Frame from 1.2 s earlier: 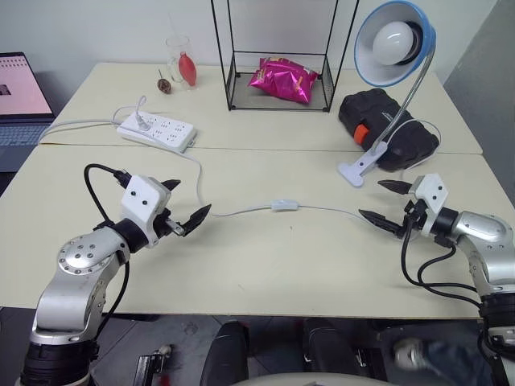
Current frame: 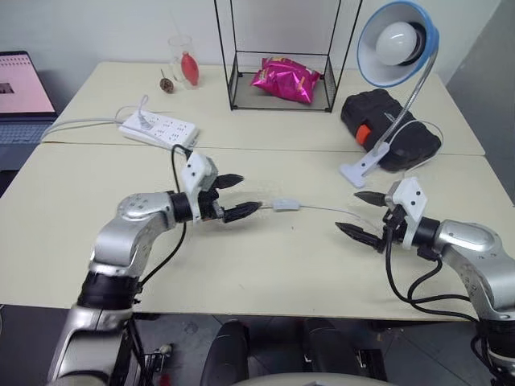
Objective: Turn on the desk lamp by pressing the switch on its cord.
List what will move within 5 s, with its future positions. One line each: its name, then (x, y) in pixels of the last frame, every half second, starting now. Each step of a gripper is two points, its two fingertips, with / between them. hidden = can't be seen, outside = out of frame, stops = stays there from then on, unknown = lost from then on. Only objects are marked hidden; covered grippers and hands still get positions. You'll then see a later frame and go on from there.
white inline cord switch: (286, 205) (284, 206) (286, 207) (288, 204) (292, 196) (296, 191) (297, 191) (297, 191) (298, 188) (299, 186) (292, 189)
left gripper: (244, 178)/(262, 203) (267, 193)/(279, 214) (276, 199)/(285, 214) (282, 199)/(288, 210) (286, 192)/(291, 203) (291, 187)/(296, 199) (291, 186)/(299, 198) (291, 187)/(299, 198) (292, 185)/(299, 197) (292, 185)/(299, 196) (286, 187)/(293, 199)
right gripper: (353, 194)/(335, 223) (349, 202)/(328, 230) (351, 203)/(329, 231) (345, 208)/(323, 233) (318, 212)/(303, 219) (297, 202)/(292, 189) (302, 193)/(295, 175) (300, 192)/(293, 174) (298, 191)/(293, 180) (297, 191)/(293, 185) (309, 205)/(297, 202)

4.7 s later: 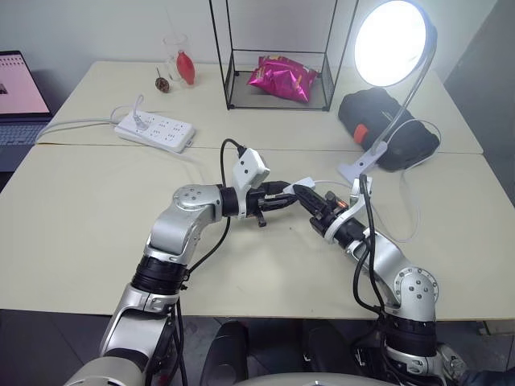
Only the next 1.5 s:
white inline cord switch: (299, 186) (288, 191) (280, 205) (282, 203)
left gripper: (292, 185)/(299, 196) (281, 188)/(288, 200) (273, 198)/(280, 214) (273, 191)/(282, 217)
right gripper: (297, 191)/(293, 185) (317, 214)/(300, 213) (340, 207)/(321, 237) (341, 198)/(326, 231)

